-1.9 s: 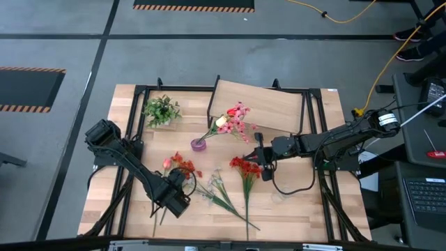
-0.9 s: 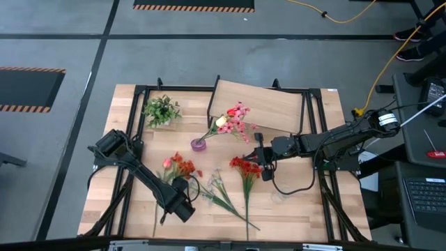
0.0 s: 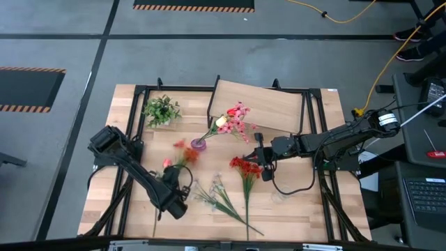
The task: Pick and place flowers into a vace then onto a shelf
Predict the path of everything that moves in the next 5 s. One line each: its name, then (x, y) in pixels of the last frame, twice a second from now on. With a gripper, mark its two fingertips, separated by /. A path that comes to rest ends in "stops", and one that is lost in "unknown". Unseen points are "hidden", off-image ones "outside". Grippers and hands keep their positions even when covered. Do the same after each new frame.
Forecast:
orange flower bunch: (178, 172) (185, 164) (186, 152) (187, 146) (188, 141) (190, 134) (200, 129) (205, 129) stops
robot's left gripper: (171, 180)/(172, 180) (177, 171)/(178, 171) (177, 162)/(177, 162) (180, 149)/(180, 150) (189, 150)/(189, 150) (192, 137)/(192, 137) (200, 133)/(200, 133) (204, 135)/(204, 136) (204, 134)/(204, 134) (202, 133)/(203, 134) (201, 136)/(202, 139)

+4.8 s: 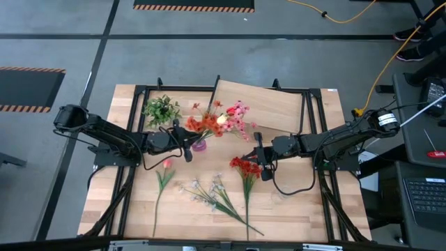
orange flower bunch: (206, 125) (207, 129) (208, 132) (210, 133) (210, 133) (210, 133) (210, 133) (210, 133) (211, 133) (212, 135) (214, 137)
robot's left gripper: (202, 134)/(202, 136) (199, 135)/(201, 140) (194, 135)/(197, 142) (193, 143)/(194, 149) (191, 141)/(194, 150) (189, 136)/(194, 147) (189, 142)/(192, 154) (191, 140)/(194, 151) (195, 139)/(197, 150) (200, 141)/(200, 152) (202, 142)/(202, 150)

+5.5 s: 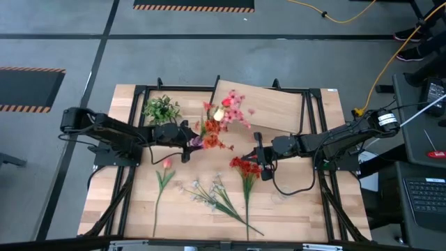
orange flower bunch: (210, 131) (196, 118) (219, 101) (231, 79) (234, 74) (239, 77) (242, 77) (243, 74) (242, 73) stops
purple glass vase: (197, 142) (210, 132) (220, 114) (224, 97) (222, 95) (224, 98) stops
pink blossom branch: (227, 115) (211, 86) (237, 74) (257, 65) (258, 62) (261, 63) (263, 65) (259, 58) (257, 56) (256, 56) (253, 53)
white tulip: (211, 124) (206, 104) (227, 91) (238, 71) (237, 67) (242, 71) (245, 71) (245, 68) (243, 67) stops
red tulip: (216, 116) (201, 96) (224, 83) (245, 68) (244, 64) (247, 66) (249, 67) (246, 63) (243, 62) (242, 61) (240, 60)
robot's left gripper: (203, 139)/(204, 147) (211, 127)/(212, 136) (224, 107)/(227, 116) (227, 91)/(230, 99) (223, 91)/(227, 98) (224, 93)/(228, 100) (224, 92)/(228, 102) (224, 92)/(228, 101) (223, 93)/(227, 103) (221, 94)/(226, 103) (219, 96)/(223, 106)

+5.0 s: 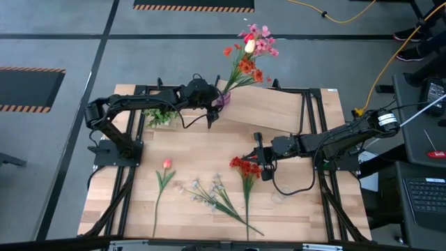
pink tulip: (162, 190) (162, 190) (162, 190) (162, 190) (162, 190) (162, 190) (162, 190) (162, 190) (162, 190) (164, 189) (171, 179)
robot's left gripper: (219, 96)/(223, 106) (212, 96)/(216, 106) (201, 109)/(204, 116) (180, 140)/(181, 141) (168, 167)/(168, 167) (158, 181)/(161, 183) (152, 186)/(160, 190) (156, 186)/(163, 190) (157, 184)/(163, 189) (161, 187)/(166, 190) (172, 179)/(172, 179)

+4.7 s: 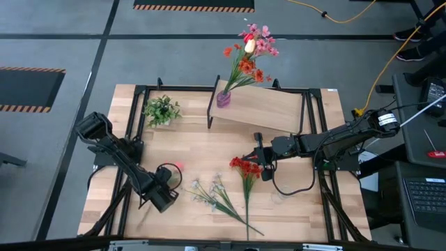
pink tulip: (164, 189) (172, 171) (181, 156) (201, 150) (218, 140) (227, 139) (230, 141) (231, 140) (232, 139) stops
robot's left gripper: (165, 187)/(166, 188) (173, 171)/(173, 171) (175, 156)/(175, 156) (200, 149)/(200, 149) (218, 141)/(218, 141) (229, 142)/(229, 142) (232, 143)/(232, 143) (232, 140)/(232, 140) stops
robot's right gripper: (242, 160)/(242, 159) (242, 160)/(242, 159) (242, 160)/(242, 159) (242, 160)/(242, 159) (240, 158)/(240, 158) (237, 153)/(237, 151) (237, 150)/(237, 142) (235, 148)/(235, 140) (229, 145)/(229, 137) stops

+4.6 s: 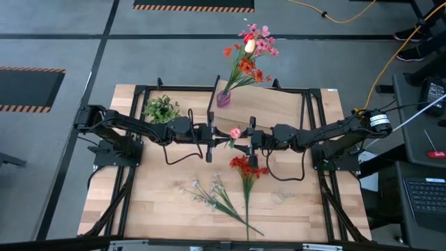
pink tulip: (233, 137) (234, 137) (235, 137) (243, 140) (263, 146) (279, 151) (288, 159) (298, 169) (296, 177) (292, 178) (290, 178)
robot's left gripper: (234, 138)/(234, 138) (234, 139)/(234, 139) (231, 142)/(230, 146) (223, 150)/(223, 154) (213, 154)/(213, 154) (212, 159)/(212, 159) stops
robot's right gripper: (229, 145)/(229, 138) (229, 143)/(229, 142) (230, 142)/(230, 142) (239, 142)/(239, 142) (259, 154)/(259, 154) (273, 158)/(273, 158) (285, 166)/(285, 166) (293, 174)/(293, 174) (291, 181)/(291, 181) (291, 180)/(291, 180) (287, 182)/(287, 182)

